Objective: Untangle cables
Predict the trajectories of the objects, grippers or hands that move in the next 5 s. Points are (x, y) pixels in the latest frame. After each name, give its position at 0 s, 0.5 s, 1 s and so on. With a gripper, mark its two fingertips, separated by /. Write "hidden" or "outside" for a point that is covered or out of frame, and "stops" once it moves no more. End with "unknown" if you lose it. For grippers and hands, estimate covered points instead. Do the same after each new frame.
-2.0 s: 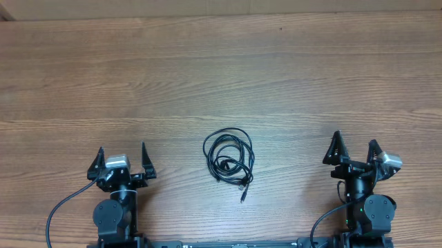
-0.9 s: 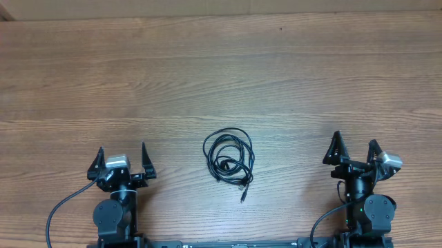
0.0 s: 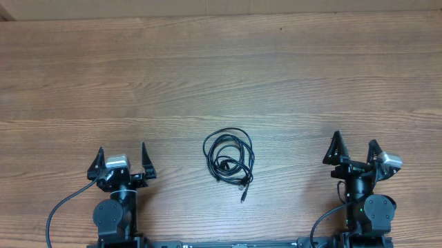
black cable: (231, 160) (231, 160) (231, 160) (231, 160) (231, 160) (231, 160) (231, 160) (232, 152) (236, 128) (239, 123) (239, 131)
black cable with silver plugs: (229, 157) (229, 157) (229, 157) (229, 157) (229, 157) (229, 157) (229, 157) (227, 152) (227, 136) (228, 135) (227, 142)
black USB cable: (230, 163) (230, 163) (230, 163) (230, 163) (230, 163) (230, 163) (230, 163) (230, 153) (233, 127) (234, 122) (233, 130)
robot's left gripper: (103, 148)/(142, 143) (103, 148)/(142, 143) (103, 148)/(142, 143) (103, 148)/(142, 143) (103, 148)/(142, 143) (103, 148)/(142, 143) (103, 148)/(142, 143) (134, 142)/(169, 148) (175, 156)/(195, 171) (179, 152)/(197, 182) (165, 95)/(193, 137)
robot's right gripper: (338, 134)/(371, 141) (338, 134)/(371, 141) (333, 134)/(366, 138) (368, 132)/(416, 125) (290, 81)/(317, 87) (231, 153)/(259, 140) (229, 171)/(254, 155) (244, 163)/(245, 163) (247, 58)/(247, 58) (255, 83)/(255, 83) (253, 89)/(253, 89)

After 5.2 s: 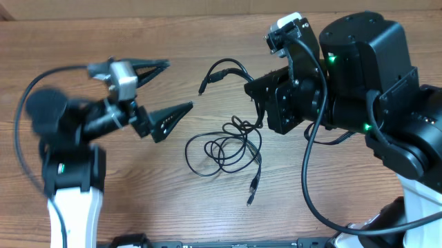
black cable: (239, 132) (242, 128) (243, 127) (243, 127) (245, 125) (246, 125) (244, 131) (244, 129) (239, 131) stops
black cable with silver plugs: (227, 143) (228, 142) (229, 143) (229, 143) (230, 143) (231, 141) (235, 139) (222, 143) (213, 154) stops
black USB cable: (233, 131) (237, 127) (238, 125) (238, 125) (236, 124) (231, 123) (221, 127) (169, 107) (112, 130) (101, 137) (102, 139)
robot's left gripper: (172, 64)/(195, 104) (243, 105)/(253, 148) (231, 86)/(251, 125) (226, 96)/(243, 129) (242, 110)/(243, 111) (206, 90)/(206, 90) (194, 85)/(194, 85) (106, 62)/(106, 62) (21, 84)/(21, 84) (29, 93)/(30, 93) (35, 97)/(36, 97)
robot's right gripper: (254, 90)/(254, 90) (265, 77)/(265, 77) (260, 76)/(260, 76) (262, 75)/(262, 75) (263, 77)/(263, 77) (275, 70)/(275, 70) (253, 78)/(301, 59) (297, 65)/(344, 64) (269, 98)/(304, 99) (223, 139)/(248, 154) (213, 145)/(238, 163)

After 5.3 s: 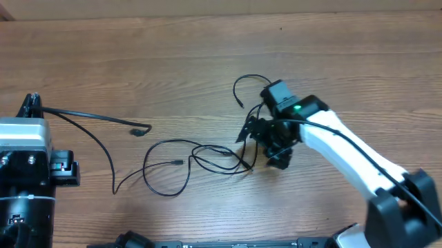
black cable: (238, 131) (238, 131) (238, 131) (237, 128) (242, 109) (304, 81) (376, 70) (416, 45) (422, 42) (419, 55) (419, 54)
black cable with silver plugs: (211, 156) (211, 156) (211, 156) (210, 156) (209, 153) (215, 138) stops
black USB cable: (102, 141) (102, 141) (102, 141) (102, 141) (110, 138) (146, 123) (169, 116) (182, 124) (183, 129) (186, 142) (197, 175)
robot's left gripper: (36, 97)/(36, 97) (36, 98)/(37, 98) (37, 98)/(37, 98) (37, 98)/(37, 98) (41, 98)/(41, 98) (106, 61)/(106, 61) (162, 57)/(162, 57) (176, 74)/(176, 74) (178, 74)/(181, 76) (180, 73)/(180, 73) (125, 103)/(125, 103)
robot's right gripper: (241, 143)/(269, 162) (234, 162)/(258, 185) (230, 153)/(245, 182) (234, 171)/(234, 171) (238, 117)/(238, 117) (374, 28)/(374, 28) outside outside outside (407, 0)/outside (300, 49)/(333, 63)

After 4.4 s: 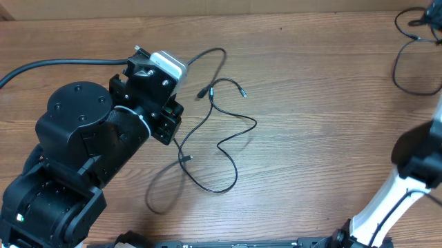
black cable with silver plugs: (218, 136) (218, 137) (218, 137) (219, 136) (244, 127) (368, 115) (423, 147) (423, 141) (425, 151) stops
black USB cable: (181, 127) (197, 176) (198, 175) (199, 174) (205, 168) (223, 161) stops
robot's left gripper: (180, 73)/(181, 74) (152, 83)/(152, 83) (57, 119)/(122, 135) (43, 125)/(110, 137) (43, 123)/(111, 134) (70, 99)/(134, 115) (113, 57)/(171, 77) (118, 53)/(176, 74) (119, 56)/(176, 78) (39, 109)/(116, 130) outside/(73, 172)
robot's right gripper: (435, 9)/outside (324, 41)/(358, 56) (244, 86)/(277, 98) (232, 146)/(243, 151) (281, 66)/(281, 66) outside outside outside outside (322, 33)/(362, 36) (247, 160)/(279, 151)

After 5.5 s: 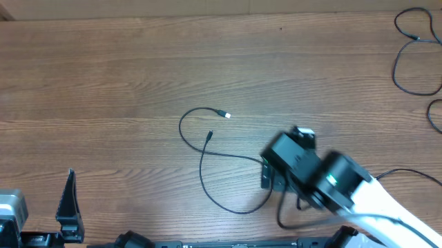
black USB cable: (223, 161) (223, 161) (226, 163) (230, 161) (231, 160) (231, 160) (230, 159) (225, 153) (285, 124) (303, 123) (304, 124)
robot's left gripper: outside/(72, 173) outside/(76, 173) outside/(76, 173) outside/(77, 174) (2, 169)/(78, 173) (5, 171)/(80, 176) (11, 169)/(85, 175) (11, 169)/(85, 174) (8, 164)/(83, 169) (16, 142)/(90, 146) (40, 131)/(109, 138)
robot's right gripper: (270, 174)/(309, 177) (260, 190)/(290, 206) (273, 206)/(274, 206) (287, 161)/(287, 161) (333, 119)/(333, 119) (294, 175)/(302, 176) (267, 193)/(291, 198) (274, 193)/(274, 193) (354, 87)/(354, 87) (369, 87)/(372, 89) (257, 117)/(280, 115)

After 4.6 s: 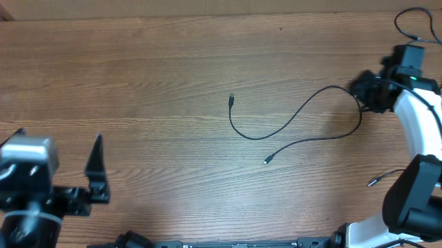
black USB cable: (304, 124) (304, 124) (304, 124) (307, 121) (328, 119) (363, 121) (364, 121) (364, 121) (364, 121) (364, 119) (364, 116)
robot's left gripper: (26, 132)/(99, 137) (40, 137)/(108, 144) (36, 142)/(105, 149) (36, 141)/(104, 149) (34, 136)/(104, 143) (31, 130)/(102, 136) (35, 139)/(104, 146) (38, 142)/(106, 150) (39, 142)/(107, 150) (39, 141)/(107, 149) (36, 135)/(106, 143)
robot's right gripper: (346, 87)/(361, 97) (245, 125)/(269, 119) (233, 140)/(255, 130) (246, 133)/(246, 133) (305, 101)/(305, 101) (326, 94)/(353, 99) (341, 83)/(375, 94) (335, 137)/(366, 155) (323, 156)/(351, 173) (330, 120)/(357, 134) (333, 125)/(362, 139)

